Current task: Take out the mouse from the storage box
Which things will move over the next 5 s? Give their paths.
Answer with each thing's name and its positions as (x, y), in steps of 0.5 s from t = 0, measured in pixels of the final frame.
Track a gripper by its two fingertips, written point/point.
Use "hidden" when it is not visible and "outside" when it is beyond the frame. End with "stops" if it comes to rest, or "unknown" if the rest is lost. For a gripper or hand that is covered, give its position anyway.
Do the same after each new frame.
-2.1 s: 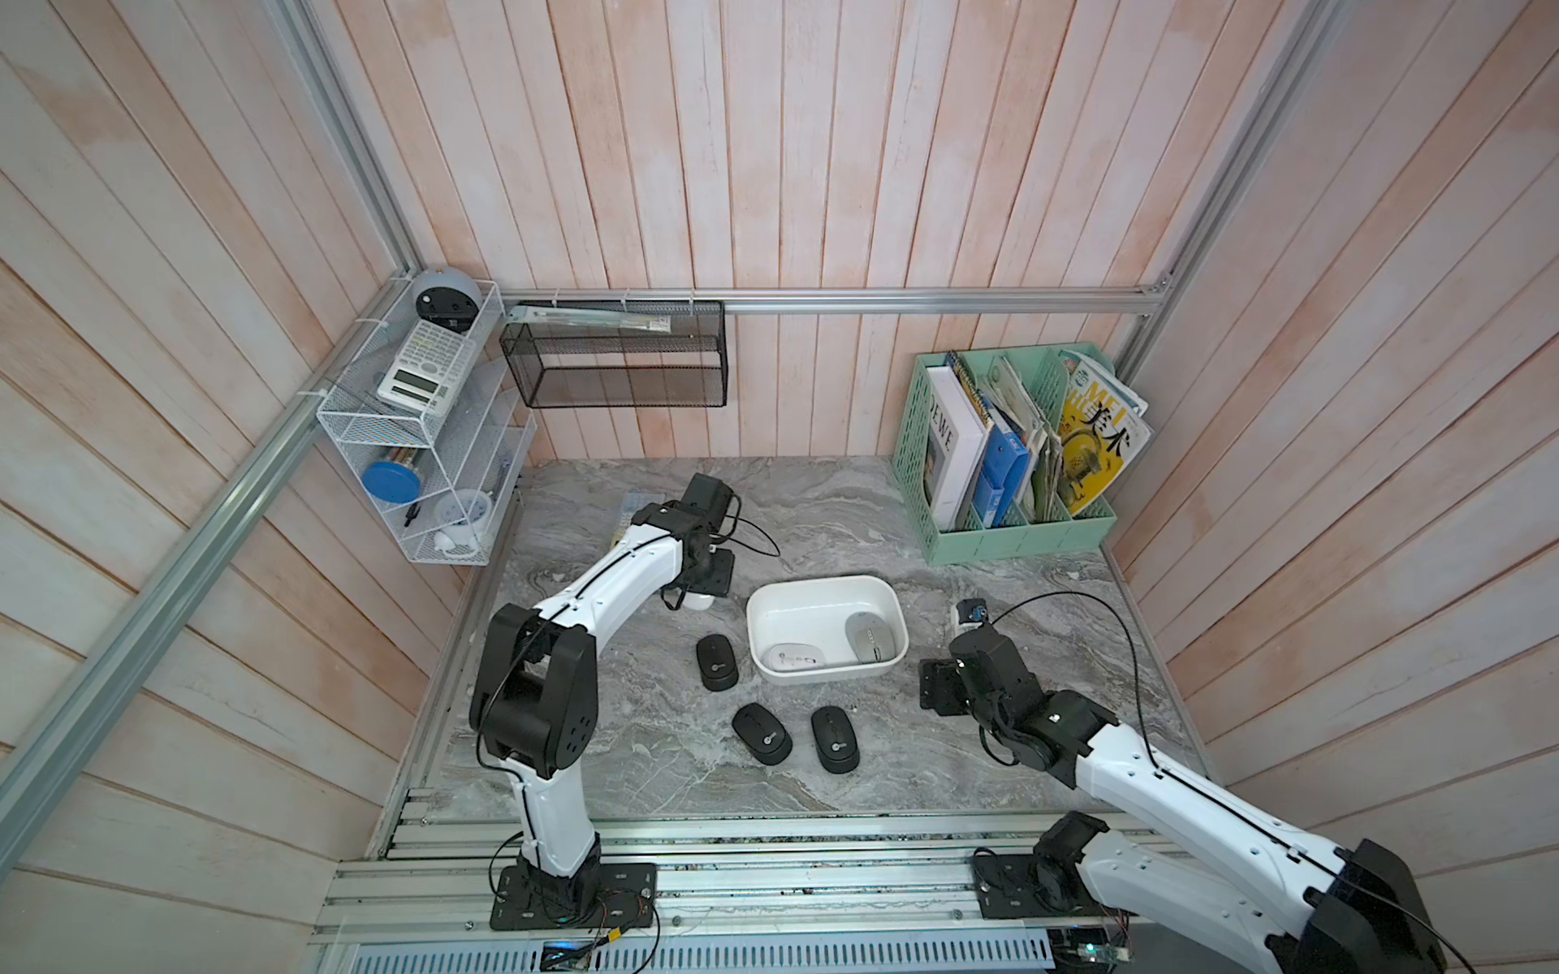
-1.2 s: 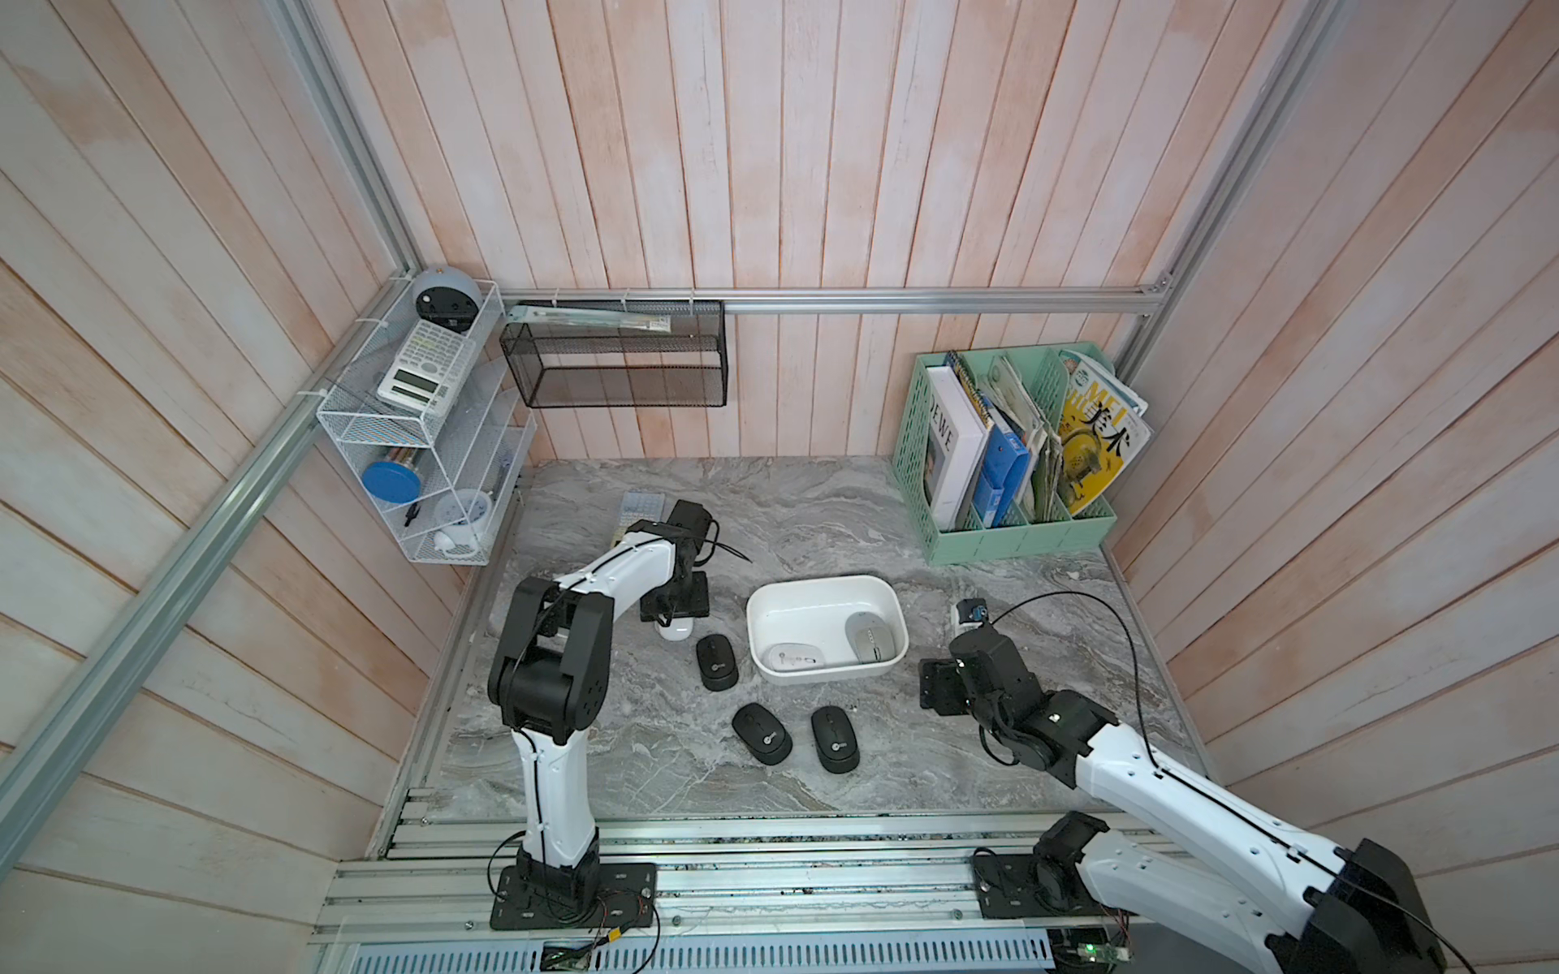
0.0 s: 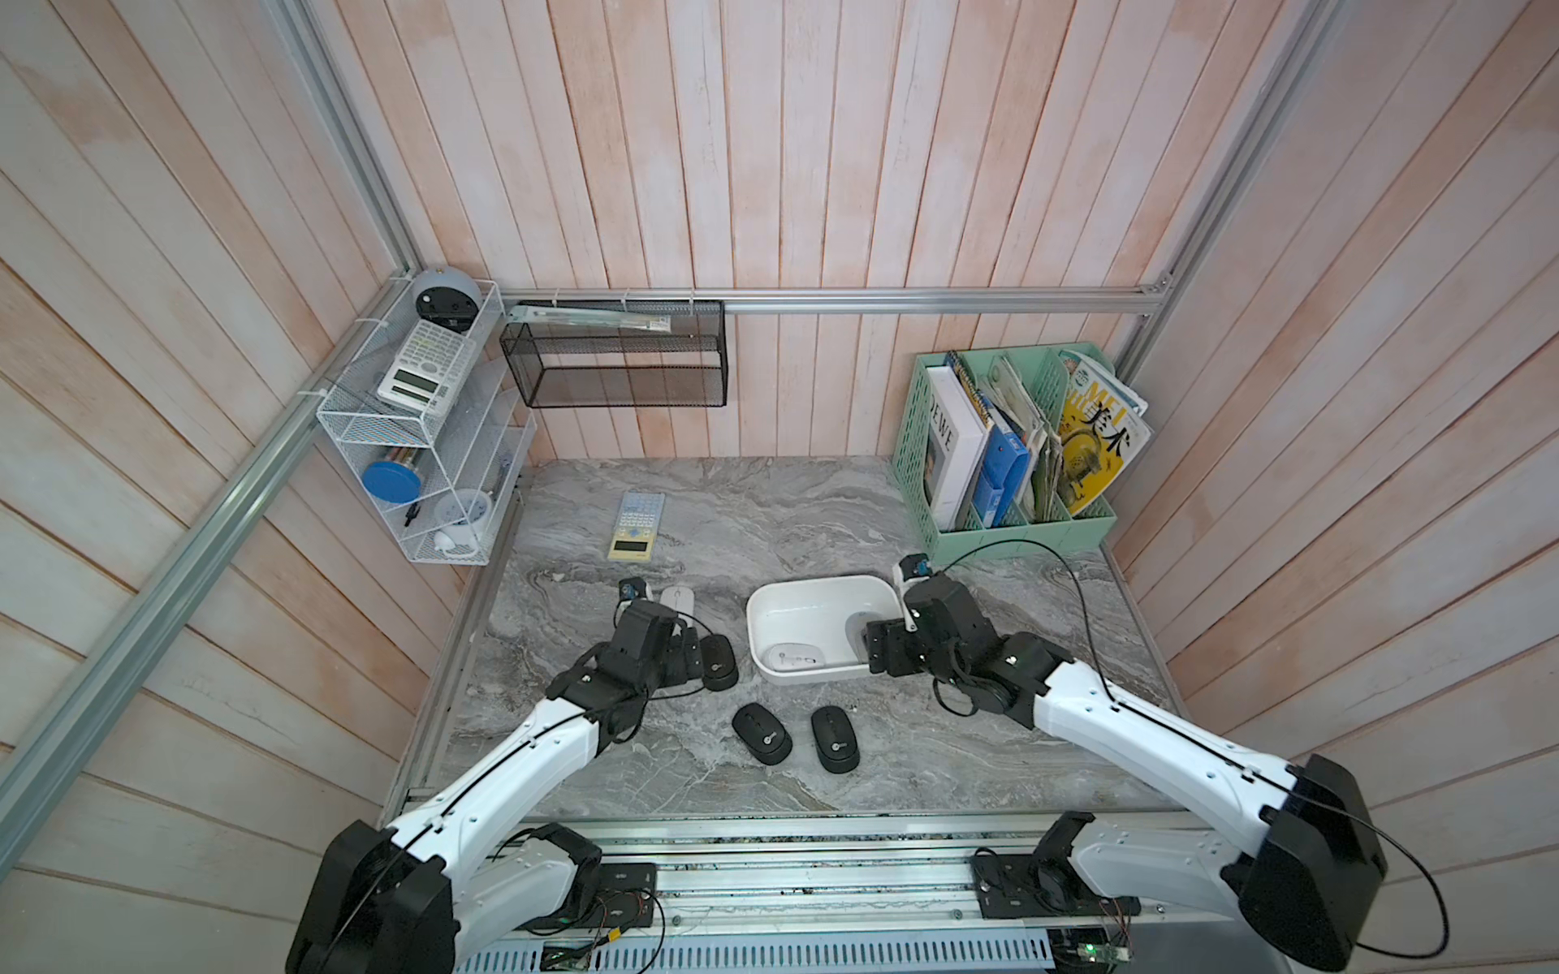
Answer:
robot's right gripper: (862, 636)/(915, 627) (782, 653)/(827, 638) (774, 658)/(814, 639) (788, 648)/(829, 628) (778, 663)/(815, 635) (794, 641)/(829, 620) (800, 648)/(843, 623) (809, 653)/(845, 627) (803, 650)/(832, 629) (811, 629)/(843, 609) (884, 614)/(923, 606)

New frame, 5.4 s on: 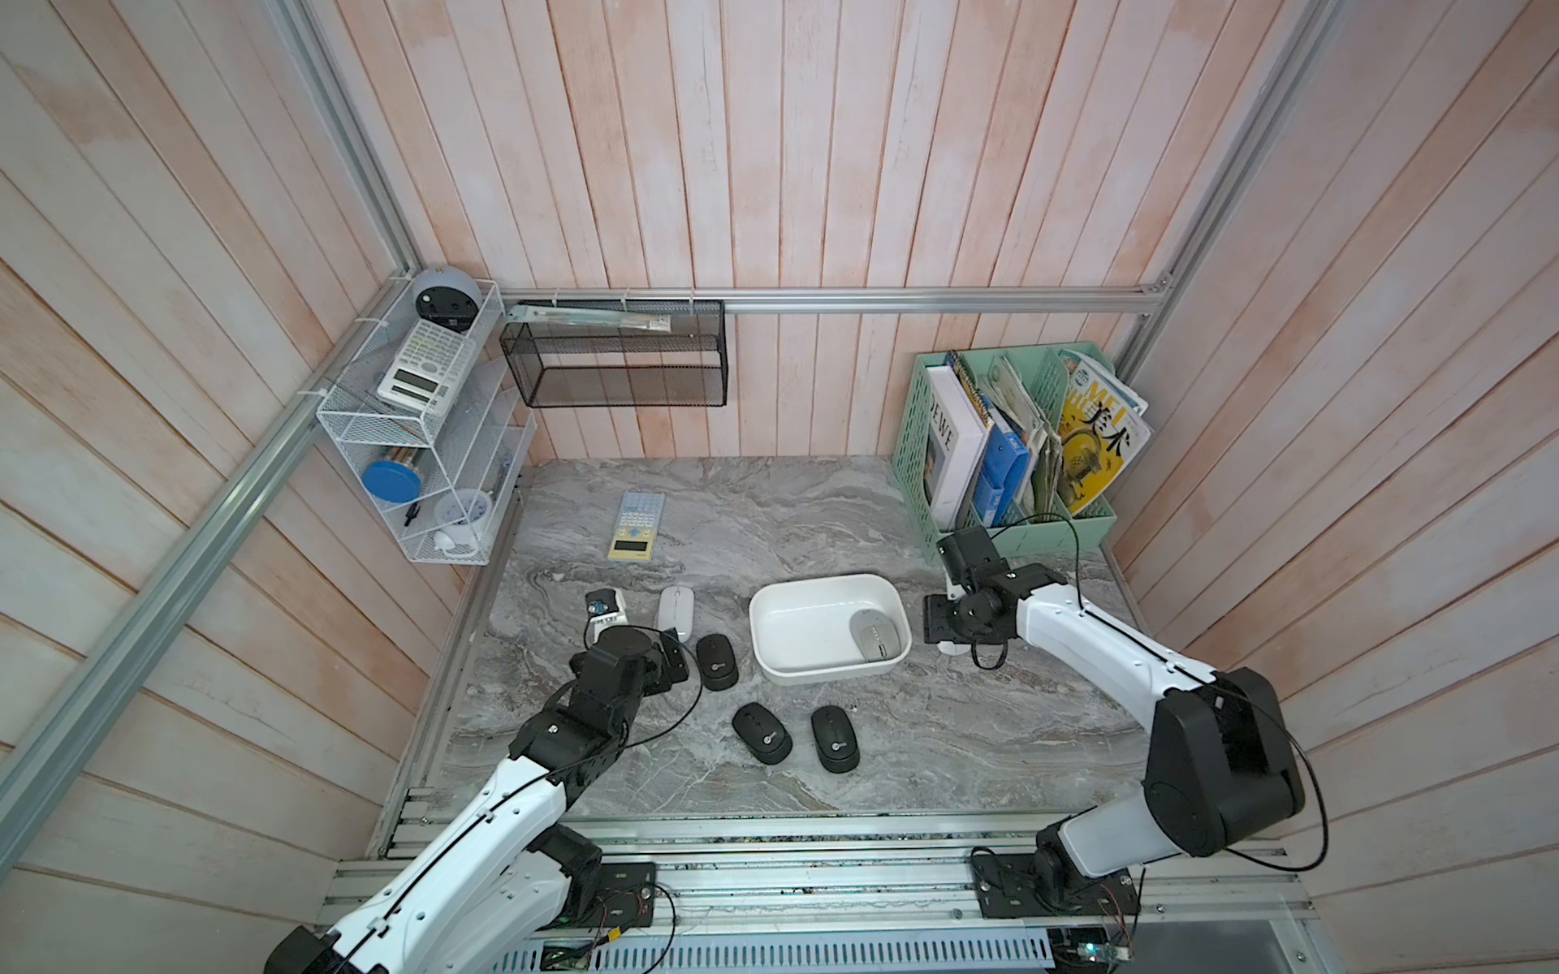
robot's left gripper: (612, 648)/(675, 634) (612, 648)/(675, 634) (612, 649)/(675, 635) (641, 654)/(702, 645) (770, 626)/(834, 630) (827, 636)/(884, 639) (845, 641)/(897, 642) (827, 635)/(871, 635) stops
robot's right gripper: (927, 628)/(967, 628) (919, 640)/(957, 644) (916, 644)/(954, 648) (917, 635)/(965, 639) (938, 657)/(988, 664) (952, 648)/(1005, 659) stops

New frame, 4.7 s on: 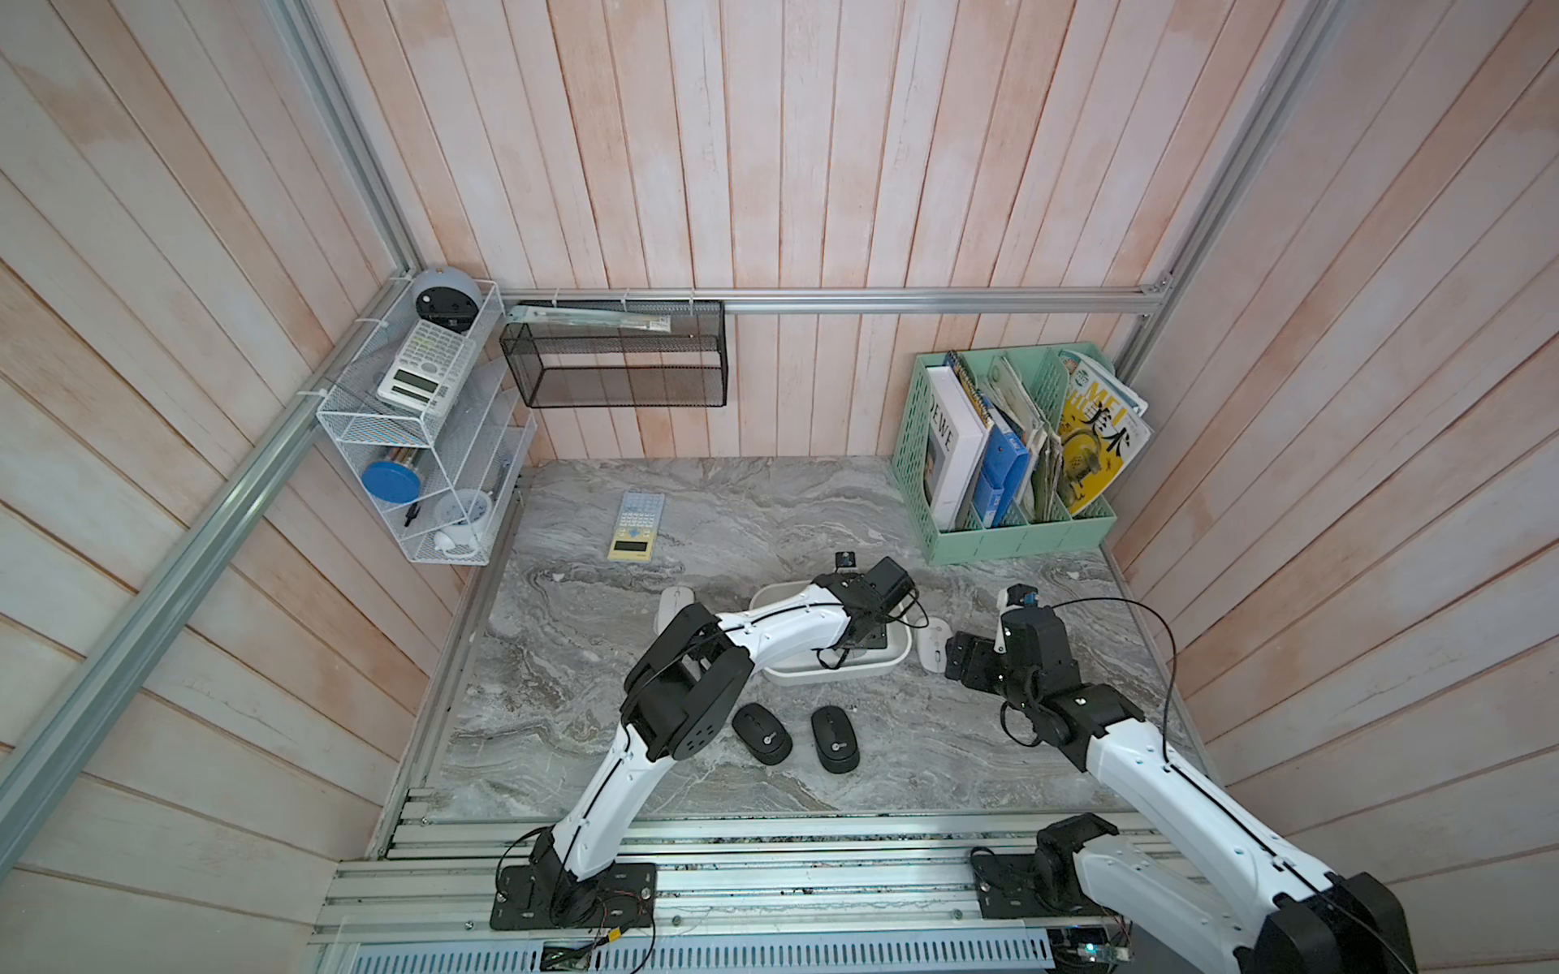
robot's left gripper: (825, 631)/(869, 630) (822, 624)/(860, 625) (822, 608)/(864, 611) (854, 674)/(898, 688) (880, 712)/(923, 728) (883, 720)/(925, 735) (880, 717)/(935, 736) (854, 702)/(917, 722) (752, 669)/(820, 678) (637, 652)/(708, 644) (536, 635)/(604, 610)
robot's right gripper: (948, 644)/(1000, 656) (948, 644)/(1000, 656) (951, 640)/(1004, 653) (971, 638)/(1026, 655) (988, 636)/(1045, 656) (992, 634)/(1049, 656) (992, 634)/(1050, 656) (992, 636)/(1050, 658) (980, 637)/(1039, 658) stops

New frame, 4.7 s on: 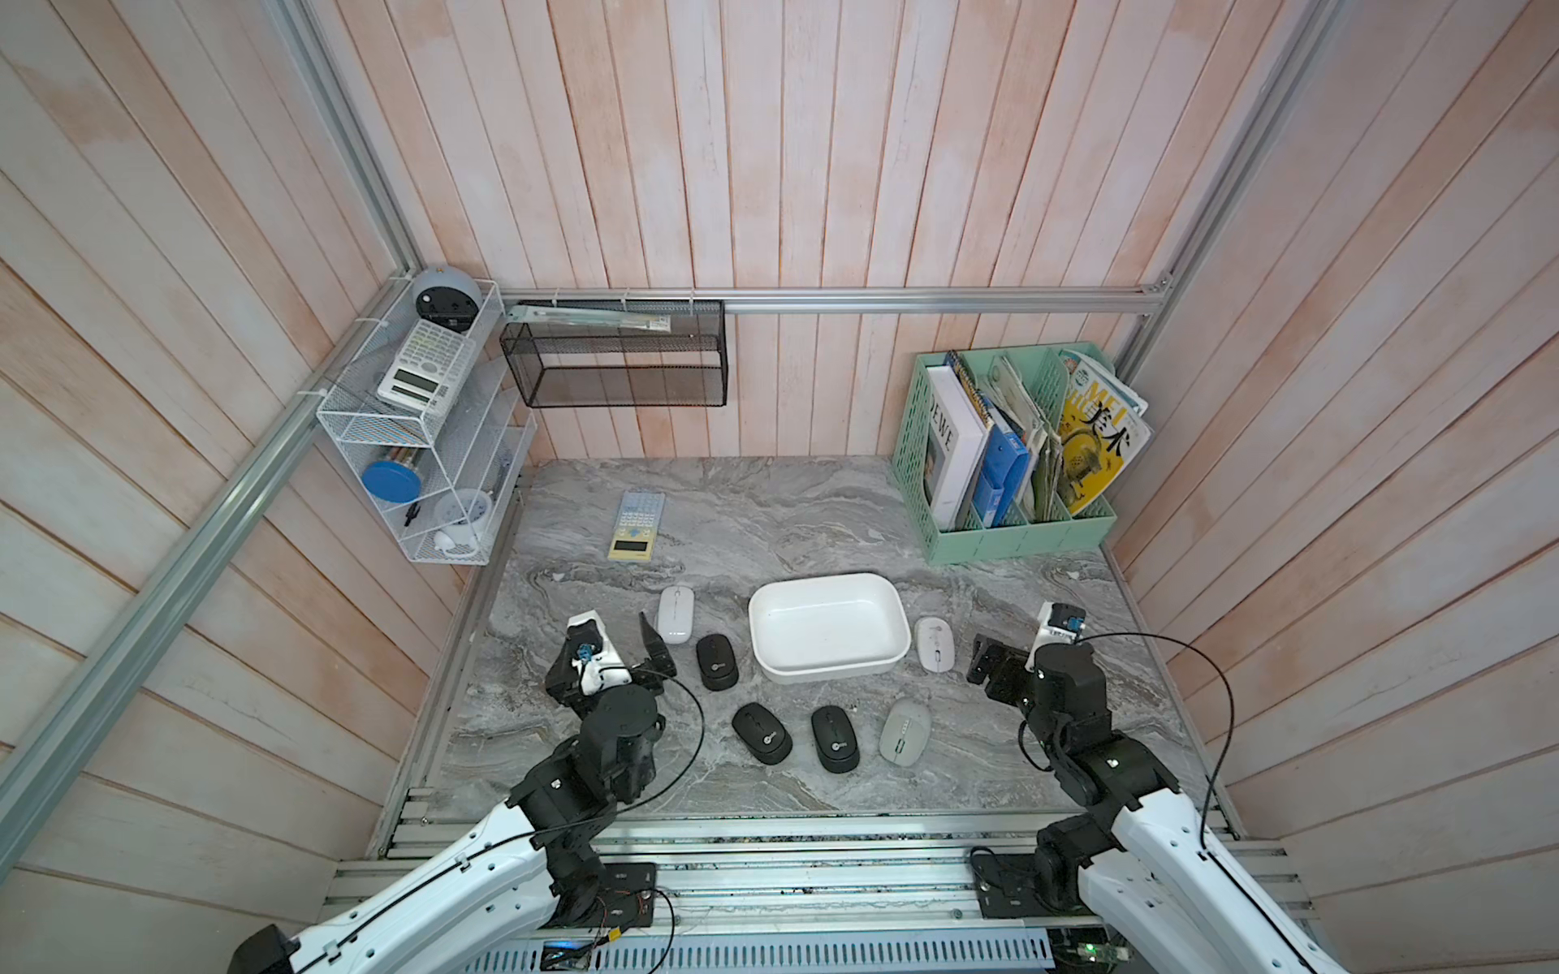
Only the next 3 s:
robot's left gripper: (574, 640)/(644, 617) (544, 631)/(609, 611) (554, 612)/(615, 598) (550, 601)/(610, 585) stops
robot's right gripper: (977, 638)/(1037, 657) (977, 637)/(1037, 656) (987, 618)/(1052, 634) (994, 595)/(1061, 603) (981, 601)/(1042, 606) stops

